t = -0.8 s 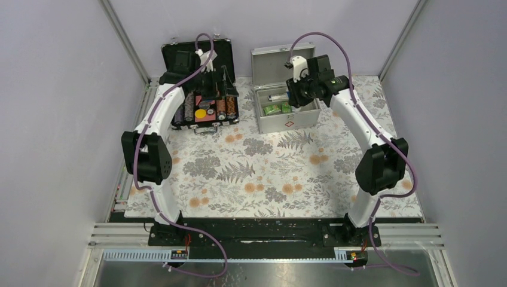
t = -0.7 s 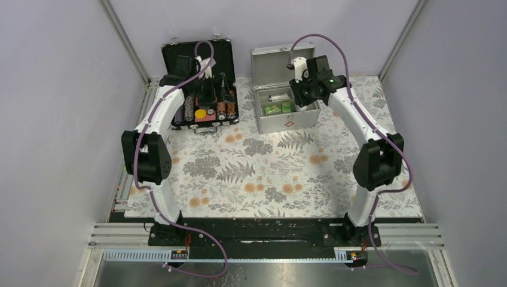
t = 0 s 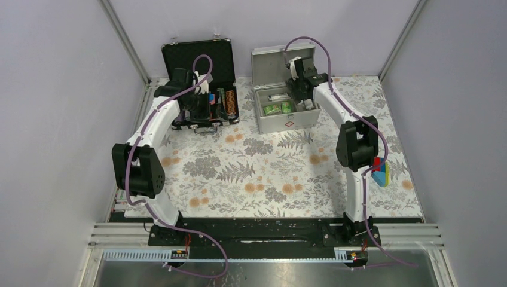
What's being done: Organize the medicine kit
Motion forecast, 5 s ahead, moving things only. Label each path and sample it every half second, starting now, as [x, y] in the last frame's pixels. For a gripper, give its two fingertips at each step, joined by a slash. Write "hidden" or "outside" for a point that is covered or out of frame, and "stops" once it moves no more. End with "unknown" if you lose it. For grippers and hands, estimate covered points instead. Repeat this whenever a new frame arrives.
silver medicine box with lid: [285, 90] [285, 90] [285, 90] [285, 90] [285, 91] [287, 103] stops
robot's left gripper: [209, 121]/[228, 119] [193, 103]/[214, 103] [178, 83]/[202, 85] [186, 104]/[208, 107] [187, 115]/[208, 118] [206, 93]/[225, 95] [240, 94]/[254, 94] [258, 108]/[267, 106] [262, 108]/[271, 105] [259, 113]/[268, 113] [272, 93]/[281, 96]
robot's right gripper: [299, 99]/[312, 92] [304, 78]/[327, 70] [319, 58]/[344, 60] [306, 40]/[323, 47] [306, 44]/[320, 51] [314, 91]/[332, 96] [293, 118]/[304, 121] [288, 111]/[296, 114] [290, 117]/[300, 119] [286, 117]/[296, 120] [283, 115]/[292, 117]

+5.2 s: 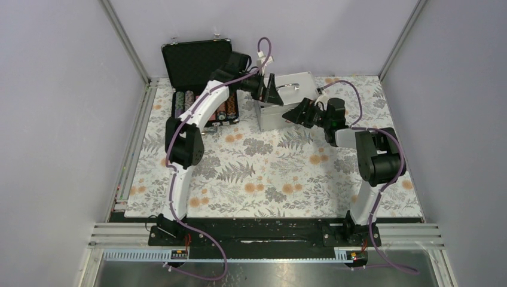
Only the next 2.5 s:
robot's left gripper: [274, 100]/[283, 102] [272, 98]/[281, 102] [272, 98]/[281, 102] [272, 98]/[281, 101] [244, 85]/[258, 89] [182, 98]/[204, 100]
robot's right gripper: [283, 115]/[291, 118] [281, 106]/[289, 109] [282, 102]/[290, 105] [288, 100]/[299, 101] [300, 115]/[315, 115] [336, 97]/[361, 99]

